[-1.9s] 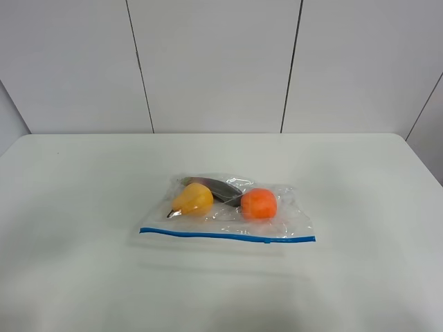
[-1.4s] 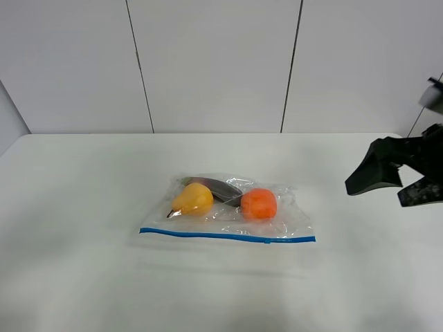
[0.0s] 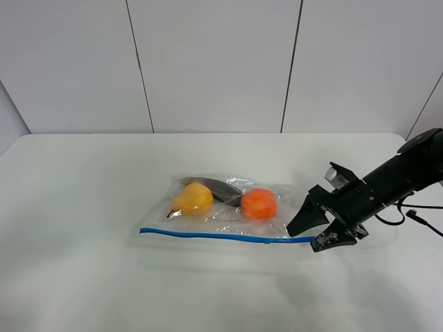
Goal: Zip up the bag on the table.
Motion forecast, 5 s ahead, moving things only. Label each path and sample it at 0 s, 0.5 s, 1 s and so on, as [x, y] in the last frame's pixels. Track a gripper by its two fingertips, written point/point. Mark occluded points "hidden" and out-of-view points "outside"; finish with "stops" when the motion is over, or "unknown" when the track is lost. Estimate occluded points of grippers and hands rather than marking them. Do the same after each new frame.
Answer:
clear zip bag with blue zipper holding produce: [227, 210] [227, 210] [227, 210] [227, 210] [226, 210] [224, 207] [218, 197] [220, 192] stops
right gripper: [289, 234]/[314, 250] [292, 236]/[309, 248] [293, 237]/[308, 248] [294, 239]/[306, 249] [297, 241]/[304, 248] [294, 235]/[299, 242] [280, 209]/[284, 218] [280, 187]/[283, 197] stops

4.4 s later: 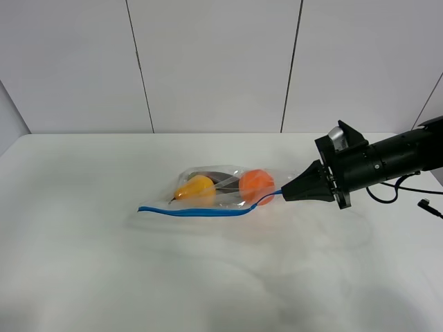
left gripper: outside [16, 88]/[50, 145] [110, 114]/[136, 174] [185, 154]/[202, 206] [224, 179]/[235, 216] [245, 192]/[252, 214] [249, 200]/[253, 210] [251, 204]/[253, 207] [251, 203]/[252, 206] [236, 197]/[237, 199] [196, 183]/[197, 186]

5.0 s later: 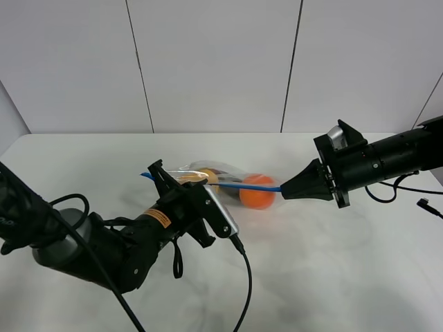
left gripper: [196, 183]/[197, 186] [159, 171]/[160, 174] [137, 164]/[138, 166] [125, 161]/[131, 168] [107, 158]/[128, 179] [79, 174]/[117, 187] [66, 196]/[105, 197] [59, 191]/[102, 191] [55, 188]/[100, 187] outside outside

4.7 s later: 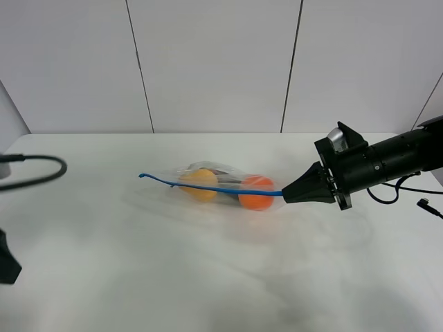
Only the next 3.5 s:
clear zip bag with blue zipper holding produce: [219, 187] [219, 187] [225, 194] [230, 200] stops
right gripper: [282, 191]/[285, 201] [282, 192]/[286, 202] [295, 197]/[318, 210] [322, 201]/[363, 209] [362, 206]/[412, 203] [392, 237]/[442, 236] outside outside

